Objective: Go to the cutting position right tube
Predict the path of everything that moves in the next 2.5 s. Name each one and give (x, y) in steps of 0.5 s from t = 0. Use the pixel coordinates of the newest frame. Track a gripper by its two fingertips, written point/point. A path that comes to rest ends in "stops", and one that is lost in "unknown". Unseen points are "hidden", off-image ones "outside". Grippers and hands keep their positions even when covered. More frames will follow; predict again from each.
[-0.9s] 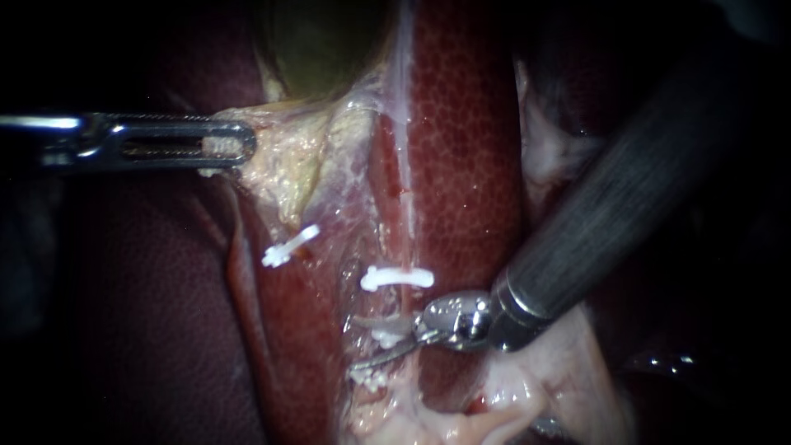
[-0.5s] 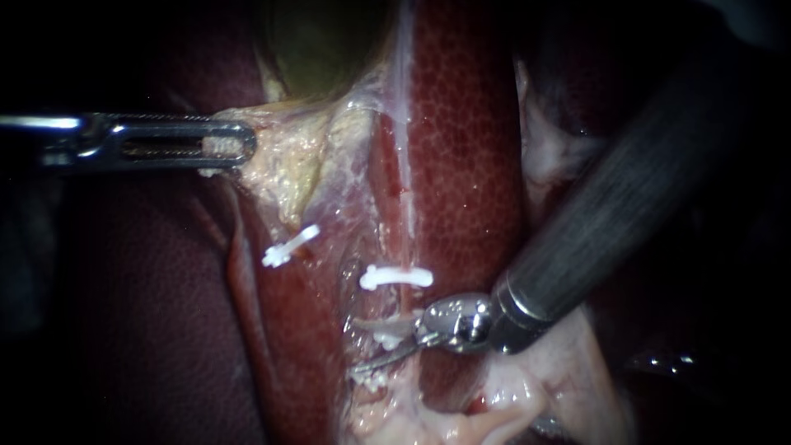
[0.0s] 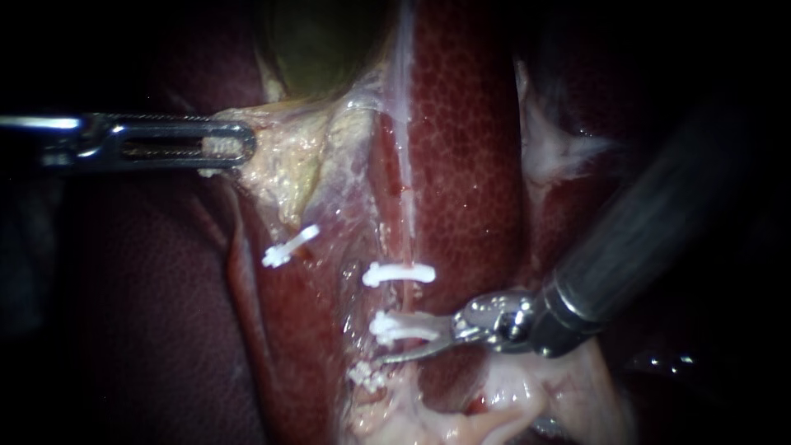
thin tube with white clips: (403, 289) (402, 289) (401, 288) (395, 289) (384, 290) (386, 290)
right gripper: (377, 361)/(388, 314) (384, 346)/(397, 302) (392, 331)/(405, 289) (377, 333)/(391, 294) (353, 341)/(358, 299) (340, 335)/(344, 295)

